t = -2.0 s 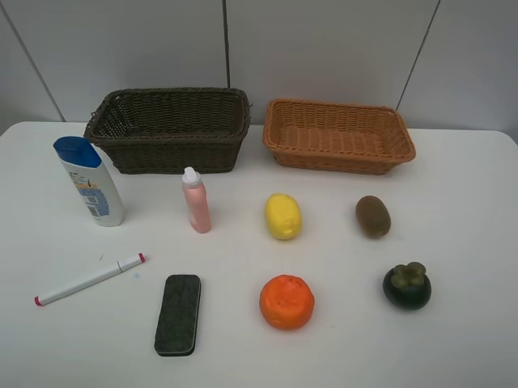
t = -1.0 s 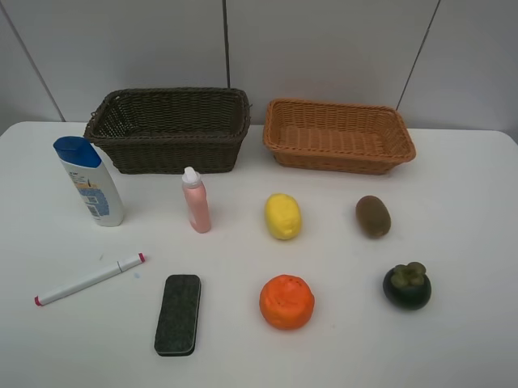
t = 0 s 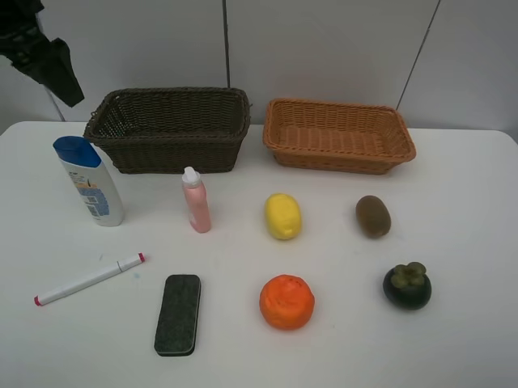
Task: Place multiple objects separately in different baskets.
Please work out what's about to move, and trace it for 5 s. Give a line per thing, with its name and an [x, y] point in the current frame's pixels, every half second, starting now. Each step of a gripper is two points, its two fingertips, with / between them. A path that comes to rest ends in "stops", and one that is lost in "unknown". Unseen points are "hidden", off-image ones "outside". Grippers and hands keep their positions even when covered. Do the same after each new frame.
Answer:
left gripper: [74, 105]/[81, 98] [92, 137]/[96, 126] [96, 154]/[99, 139] [99, 152]/[105, 129] [97, 146]/[105, 111] [78, 128]/[86, 91] [47, 150]/[61, 110] [50, 173]/[67, 137] [65, 182]/[79, 147] [79, 188]/[88, 153] [85, 187]/[93, 152]

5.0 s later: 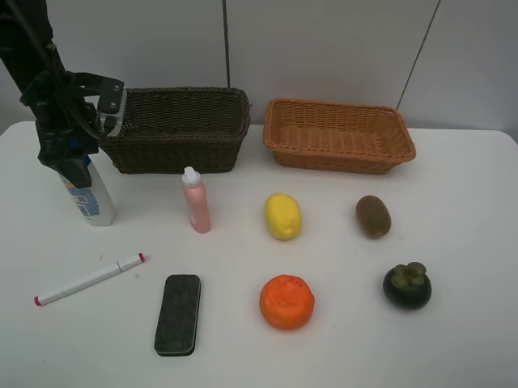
white shampoo bottle with blue cap: [80, 182] [80, 182] [80, 182] [80, 182] [80, 182] [80, 182] [83, 184] [87, 186] [95, 188] [94, 155] [113, 84]
left gripper: [84, 187]/[92, 152] [94, 186]/[100, 153] [105, 185]/[108, 153] [103, 188]/[106, 156] [84, 192]/[91, 158] [79, 189]/[85, 158] [81, 186]/[86, 166] [82, 185]/[87, 171] [91, 185]/[96, 173] [94, 152]/[99, 141] [99, 77]/[117, 75]

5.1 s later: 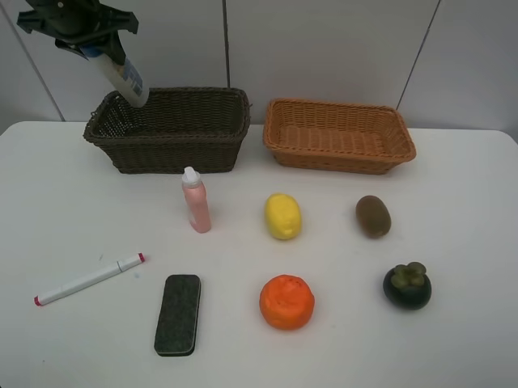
white shampoo bottle with blue cap: [116, 73] [127, 111] [138, 107] stops
small pink bottle with white cap: [197, 201] [197, 201] [197, 201] [197, 201] [197, 201] [197, 201] [199, 188] [181, 118] [183, 89] [219, 115] [218, 116]
left gripper: [100, 65]/[121, 64] [107, 111]/[145, 106] [96, 83]/[141, 73] [131, 133]/[177, 120] [165, 190]/[215, 186] [181, 213]/[218, 209] [188, 205]/[212, 204] [172, 131]/[193, 130] [175, 99]/[194, 99] [165, 103]/[208, 99] [151, 105]/[192, 97]

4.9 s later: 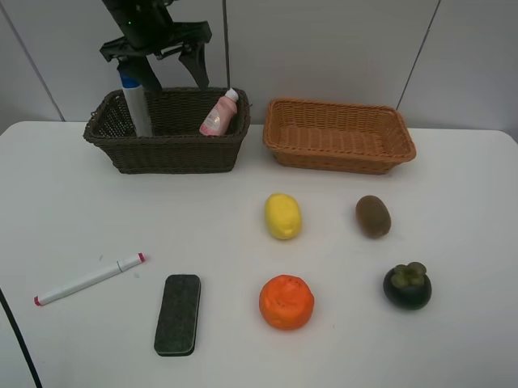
white marker with red ends: [90, 280] [90, 280] [90, 280] [90, 280] [90, 280] [90, 280] [90, 283] [97, 272] [138, 168] [160, 77] [172, 114]
left gripper: [157, 93]/[204, 88] [121, 169]/[130, 144] [98, 267]/[92, 240] [116, 296]/[102, 268] [126, 295]/[109, 268] [128, 291]/[109, 268] [129, 293]/[114, 272] [135, 272]/[125, 255] [164, 157]/[162, 145] [164, 57]/[174, 55] [159, 68]/[185, 77]

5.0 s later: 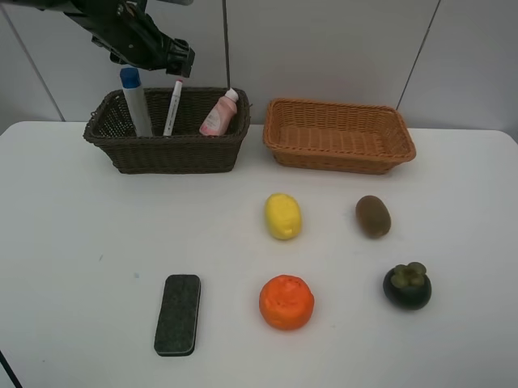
white marker with red ends: [172, 114] [183, 127] stops
black whiteboard eraser: [178, 315] [178, 315] [178, 315] [178, 315] [178, 315] [178, 315] [180, 317] [181, 319] [222, 212] [192, 40] [177, 113]
left gripper: [159, 68]/[185, 77] [126, 114]/[174, 108] [137, 189]/[197, 186] [130, 275]/[196, 271] [144, 287]/[205, 293] [152, 296]/[210, 304] [160, 306]/[207, 311] [165, 313]/[204, 317] [205, 208]/[243, 211] [175, 33]/[209, 29] [156, 55]/[199, 55]

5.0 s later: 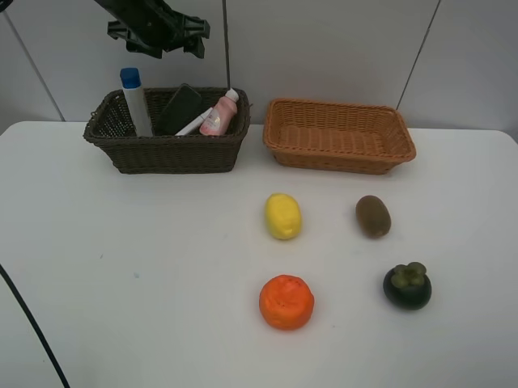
left gripper: [158, 57]/[201, 57] [134, 27]/[184, 26] outside [0, 63]/[4, 69] outside outside outside outside outside outside outside

